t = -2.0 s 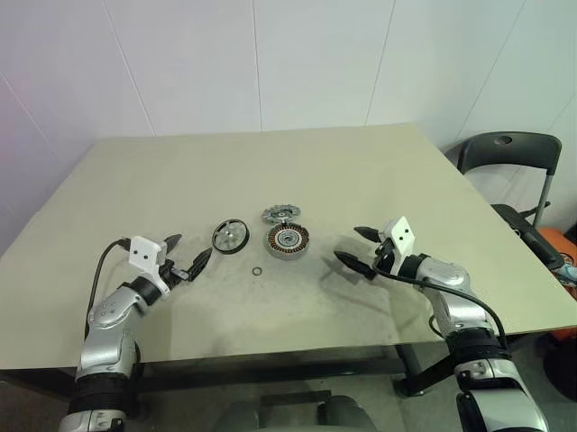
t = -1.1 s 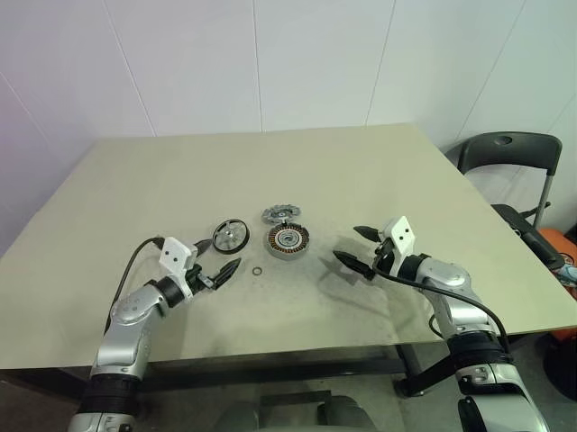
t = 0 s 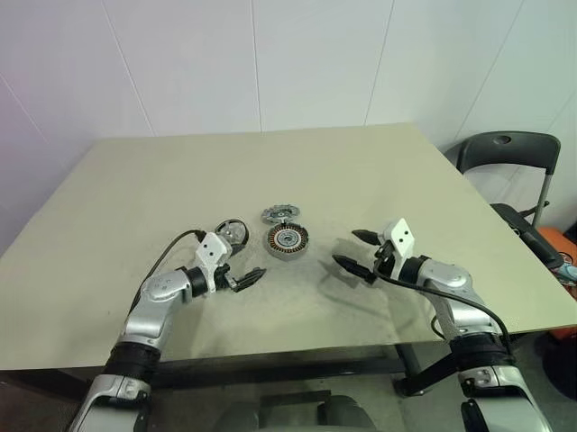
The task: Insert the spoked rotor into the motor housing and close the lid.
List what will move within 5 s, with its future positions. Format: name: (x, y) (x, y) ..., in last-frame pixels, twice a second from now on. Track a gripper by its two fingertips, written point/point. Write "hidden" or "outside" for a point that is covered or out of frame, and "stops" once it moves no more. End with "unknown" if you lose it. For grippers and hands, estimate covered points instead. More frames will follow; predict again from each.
small metal washer: (257, 271) (257, 271) (259, 271) (255, 274) (210, 283) (204, 283) (202, 284) (202, 284) (202, 284) (197, 286) (197, 286)
motor housing with copper coils: (288, 241) (288, 241) (289, 241) (284, 242) (284, 241) (282, 241) (281, 241) (280, 241) (282, 242) (276, 244) (283, 257)
grey motor lid: (281, 213) (281, 213) (283, 214) (278, 215) (278, 214) (275, 214) (273, 213) (273, 213) (274, 213) (265, 219) (268, 229)
spoked rotor: (231, 237) (231, 237) (234, 237) (227, 239) (227, 238) (225, 238) (224, 238) (224, 238) (224, 238) (219, 239) (219, 239)
left gripper: (245, 245)/(266, 269) (249, 254)/(267, 278) (260, 263)/(270, 278) (258, 271)/(263, 278) (214, 280)/(220, 286) (200, 271)/(219, 283) (166, 282)/(193, 300) (155, 289)/(185, 310) (155, 293)/(186, 313) (160, 286)/(190, 306) (165, 289)/(195, 309)
right gripper: (352, 231)/(332, 256) (350, 233)/(331, 257) (350, 232)/(331, 257) (352, 230)/(333, 256) (340, 229)/(322, 256) (329, 229)/(317, 262) (302, 226)/(304, 260) (282, 226)/(292, 259) (275, 229)/(288, 263) (270, 230)/(280, 258) (277, 241)/(288, 272)

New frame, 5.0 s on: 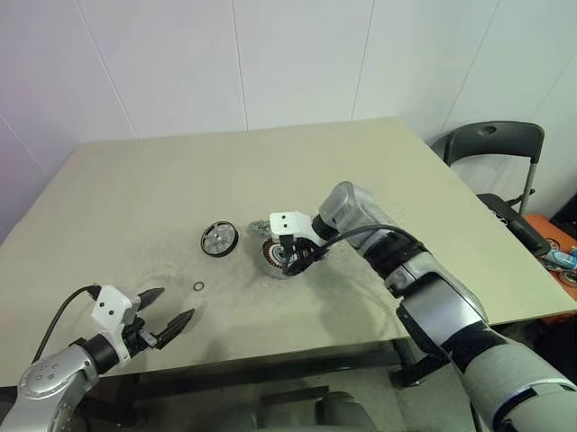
small metal washer: (197, 286) (197, 286) (198, 286) (198, 285) (200, 284) (203, 283) (204, 282) (206, 282) (208, 281) (210, 281) (210, 289)
motor housing with copper coils: (283, 257) (284, 268) (282, 270) (279, 274) (280, 275) (283, 275) stops
grey motor lid: (268, 229) (271, 235) (271, 237) (268, 241) (269, 242) (272, 242) stops
spoked rotor: (219, 239) (218, 239) (218, 238) (220, 238) (222, 238) (225, 237) (225, 237) (227, 237) stops
left gripper: (165, 289)/(195, 309) (174, 288)/(202, 309) (180, 289)/(208, 310) (184, 285)/(212, 305) (179, 281)/(208, 298) (165, 283)/(195, 296) (173, 273)/(201, 288) (185, 271)/(210, 287) (197, 274)/(213, 285) (208, 276)/(216, 282) (209, 284)/(215, 290)
right gripper: (277, 241)/(288, 272) (278, 253)/(287, 282) (276, 255)/(284, 287) (276, 254)/(283, 298) (286, 231)/(290, 270) (307, 235)/(309, 271) (310, 239)/(311, 275) stops

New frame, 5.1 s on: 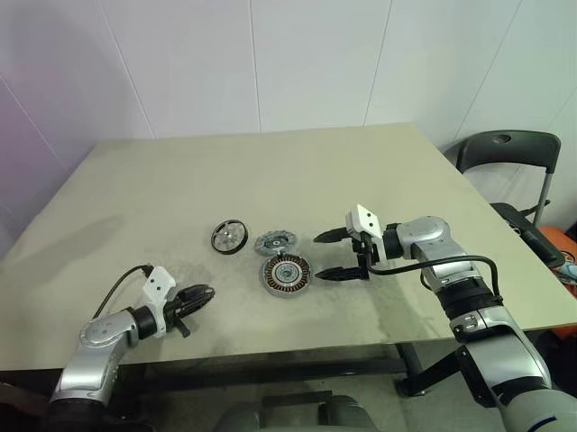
small metal washer: (210, 291) (217, 291) (229, 279) (259, 261) (283, 260) (288, 268) (290, 269) (289, 270) (287, 271) stops
left gripper: (209, 286)/(215, 293) (217, 286)/(223, 293) (228, 274)/(234, 282) (258, 256)/(262, 264) (284, 255)/(287, 263) (289, 263)/(293, 271) (291, 264)/(294, 272) (290, 255)/(296, 278) (256, 241)/(268, 274) (220, 251)/(239, 281) (207, 261)/(229, 289)
right gripper: (313, 240)/(315, 275) (313, 239)/(315, 274) (314, 239)/(316, 274) (320, 241)/(320, 276) (329, 243)/(329, 278) (334, 245)/(333, 280) (334, 246)/(334, 281) (333, 245)/(332, 280) (311, 246)/(311, 269) (292, 254)/(293, 262) (291, 261)/(293, 265)

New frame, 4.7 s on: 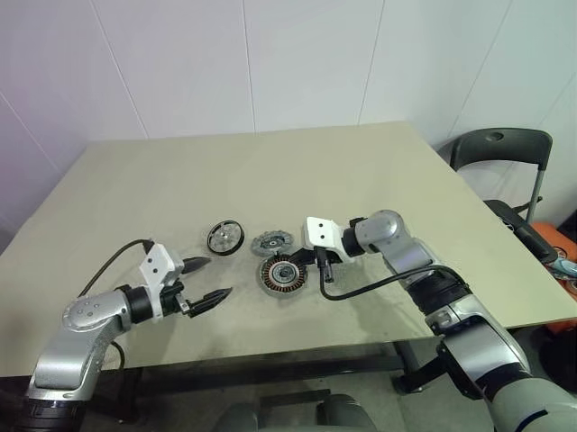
left gripper: (211, 260)/(233, 289) (204, 262)/(226, 289) (203, 261)/(226, 289) (202, 261)/(224, 289) (201, 262)/(224, 289) (201, 263)/(224, 290) (195, 259)/(220, 280) (203, 248)/(222, 262) (222, 236)/(229, 242) (226, 234)/(231, 237) (226, 227)/(230, 230)
right gripper: (288, 258)/(291, 262) (292, 263)/(295, 266) (290, 263)/(292, 267) (283, 264)/(285, 268) (277, 265)/(279, 269) (274, 263)/(276, 267) (281, 245)/(281, 255) (292, 234)/(295, 256) (300, 233)/(308, 270) stops

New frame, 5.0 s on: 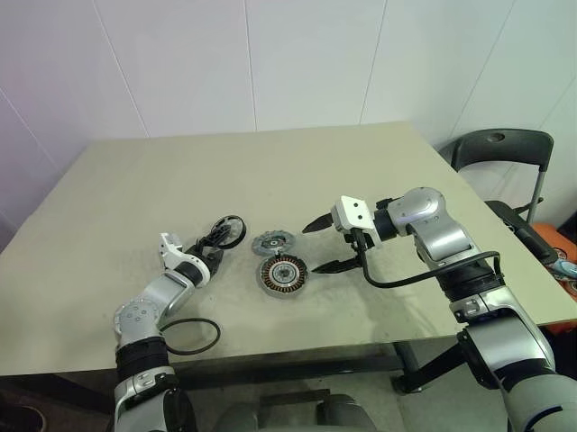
spoked rotor: (228, 232) (233, 231) (233, 228) (233, 229) (234, 230) (233, 229) (279, 235) (290, 252) (294, 257) (291, 261) (289, 264)
left gripper: (226, 227)/(230, 230) (231, 228)/(234, 231) (229, 222)/(233, 227) (228, 226)/(232, 230) (228, 229)/(231, 233) (225, 233)/(228, 237) (271, 239)/(274, 243) (279, 255)/(280, 259) (285, 259)/(286, 263) (283, 261)/(284, 265) (281, 261)/(282, 267)
right gripper: (302, 231)/(311, 271) (301, 231)/(310, 270) (303, 230)/(312, 270) (305, 230)/(314, 270) (307, 230)/(316, 270) (310, 230)/(318, 269) (331, 236)/(337, 274) (337, 238)/(342, 274) stops

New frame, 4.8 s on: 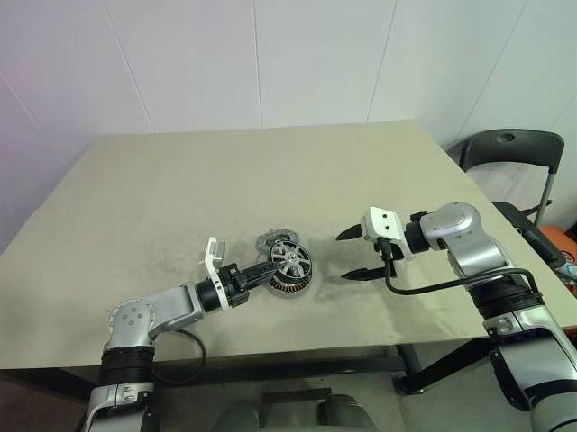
spoked rotor: (289, 263) (289, 266) (289, 269) (287, 271) (288, 272) (288, 272) (286, 272) (285, 272) (285, 272) (284, 273) (279, 273)
left gripper: (281, 262)/(282, 266) (280, 260)/(281, 267) (274, 261)/(275, 269) (249, 269)/(251, 273) (214, 244)/(232, 265) (209, 244)/(228, 268) (212, 247)/(231, 271) (212, 249)/(232, 272) stops
right gripper: (335, 239)/(340, 276) (334, 238)/(338, 275) (332, 236)/(335, 273) (325, 233)/(326, 268) (292, 248)/(292, 253) (277, 257)/(278, 261) (279, 266)/(279, 270) (284, 257)/(294, 270) (291, 246)/(311, 271) (295, 242)/(322, 270) (294, 255)/(325, 272)

